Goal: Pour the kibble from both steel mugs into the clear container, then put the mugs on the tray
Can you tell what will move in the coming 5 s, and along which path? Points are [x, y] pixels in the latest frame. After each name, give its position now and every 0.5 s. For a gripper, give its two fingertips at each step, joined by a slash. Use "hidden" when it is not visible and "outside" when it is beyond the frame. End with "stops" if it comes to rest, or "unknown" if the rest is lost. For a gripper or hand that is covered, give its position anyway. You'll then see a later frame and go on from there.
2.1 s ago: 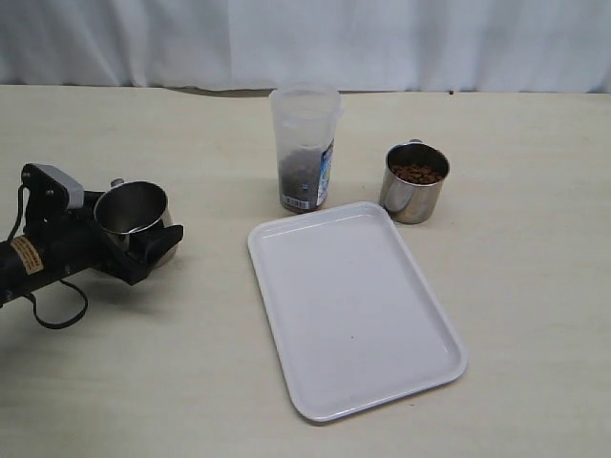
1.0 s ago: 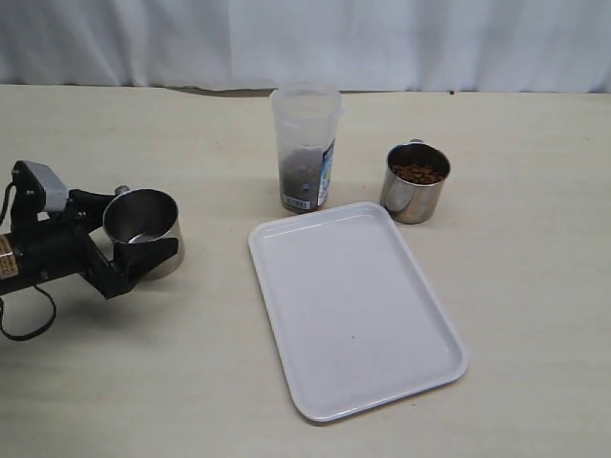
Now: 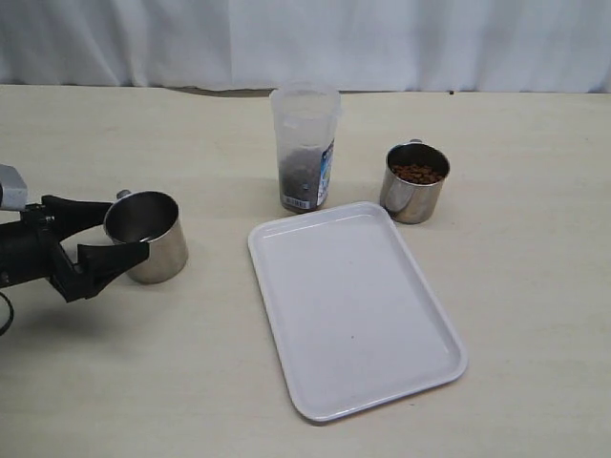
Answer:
robot's left gripper: [121, 213]/[145, 244] [91, 193]/[118, 222] [67, 190]/[83, 195] outside outside outside outside outside outside stops

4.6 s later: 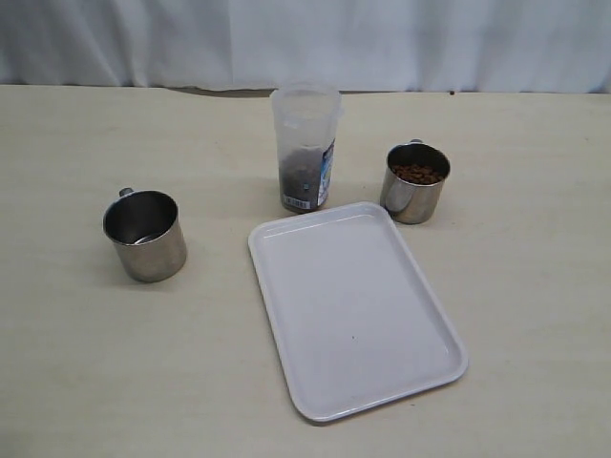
robot's right gripper: outside outside [548, 150]/[553, 150] [457, 224]/[478, 219] [428, 224]/[473, 212] [423, 223]/[466, 209] [409, 226]/[449, 210] [402, 207]/[440, 189] [398, 192]/[435, 174] [389, 190]/[424, 170] [385, 192]/[418, 171]

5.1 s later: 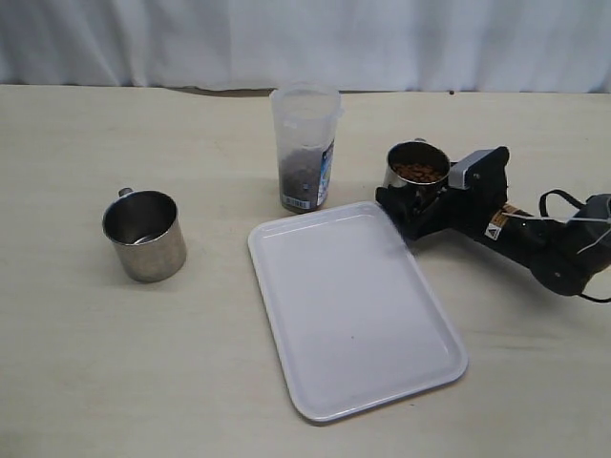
steel mug: [415, 180] [429, 151] [453, 58] [393, 53] [368, 29] [357, 28] [355, 30] [373, 39] [375, 41] [370, 40] [362, 38]
brown kibble portion: [415, 182] [430, 153] [453, 62] [389, 63] [362, 41] [351, 39] [349, 41] [365, 51] [367, 56] [362, 56] [355, 56]
robot's right gripper: [385, 190]/[419, 169] [390, 168]/[420, 153] [432, 61]/[473, 34] [362, 82]/[396, 38] [339, 53]/outside [334, 52]/outside [327, 53]/[357, 1] [358, 73]/[385, 20] [365, 86]/[382, 30] [364, 53]/outside [354, 66]/[369, 10]

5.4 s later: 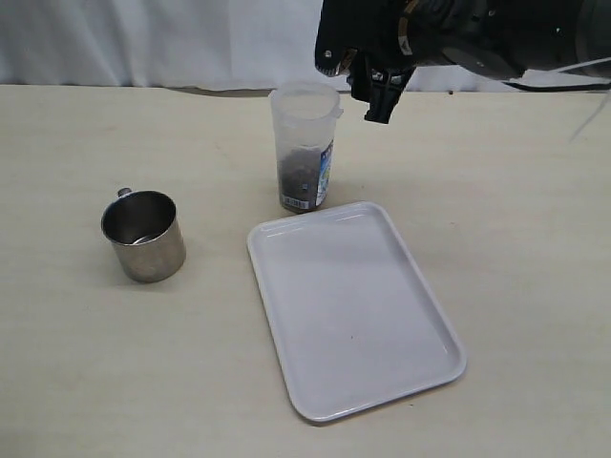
steel mug: [363, 39] [353, 42] [354, 52] [353, 46] [351, 40] [350, 38] [349, 38] [349, 38] [348, 40] [346, 45] [345, 46]
brown kibble portion: [355, 57] [347, 62] [347, 74] [345, 71] [343, 67] [340, 68] [339, 69] [338, 70] [336, 74] [332, 81] [327, 89]
robot's right gripper: [357, 69]/[367, 12] [349, 71]/[357, 14] [351, 82]/[353, 27] [351, 68]/[353, 11] [356, 65]/[355, 8] [355, 62]/[351, 4] [356, 59]/[351, 2] [354, 59]/[351, 1] [351, 70]/[346, 15] [351, 70]/[343, 15] [340, 67]/[329, 12]

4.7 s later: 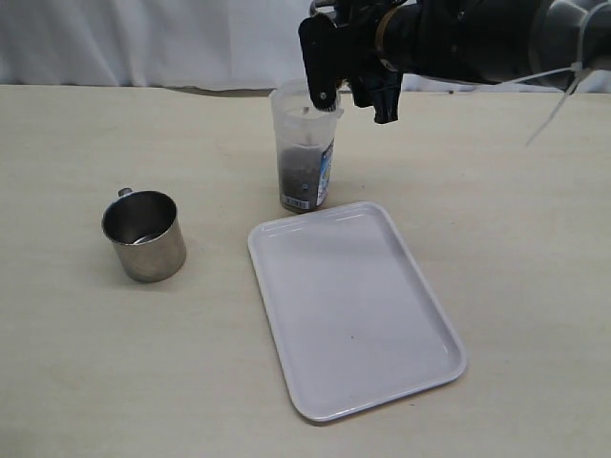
steel mug: [346, 47] [344, 46] [342, 45] [341, 44] [340, 42] [339, 41] [339, 41] [339, 40] [338, 37] [337, 33] [337, 31]
brown kibble portion: [330, 84] [325, 92] [319, 100] [313, 109] [308, 124] [306, 130] stops
robot's right gripper: [351, 69]/[342, 14] [341, 66]/[328, 12] [342, 66]/[327, 13] [344, 65]/[325, 14] [345, 63]/[322, 14] [346, 62]/[322, 14] [346, 61]/[321, 13] [347, 60]/[321, 13] [346, 54]/[320, 6] [346, 50]/[320, 2] [347, 49]/[318, 2]

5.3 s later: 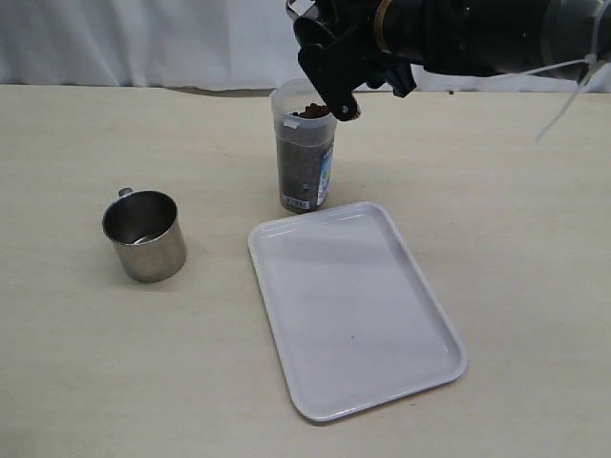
steel mug: [337, 31] [332, 31] [328, 31] [323, 31] [321, 30] [321, 28] [315, 28] [313, 25] [313, 24] [311, 25] [329, 20]
robot's right gripper: [347, 46]/outside [345, 44]/outside [346, 41]/[311, 0] [336, 40]/[298, 2] [339, 35]/[299, 1] [340, 32]/[297, 1] [331, 32]/[288, 2] [335, 28]/[289, 4] [335, 27]/[288, 6] [333, 23]/[285, 2] [352, 22]/outside

